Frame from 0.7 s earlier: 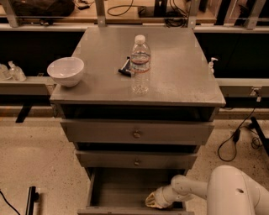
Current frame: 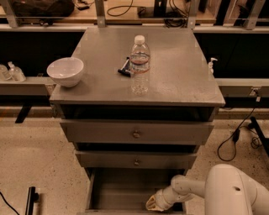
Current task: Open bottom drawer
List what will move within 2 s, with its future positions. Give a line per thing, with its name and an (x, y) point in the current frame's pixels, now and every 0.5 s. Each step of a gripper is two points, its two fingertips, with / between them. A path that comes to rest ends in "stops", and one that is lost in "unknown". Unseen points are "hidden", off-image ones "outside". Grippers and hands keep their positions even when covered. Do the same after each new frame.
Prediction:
robot gripper: (146, 206)/(148, 209) (147, 207)/(148, 210) (147, 208)/(148, 211) (148, 208)/(150, 211) (152, 207)/(153, 210)

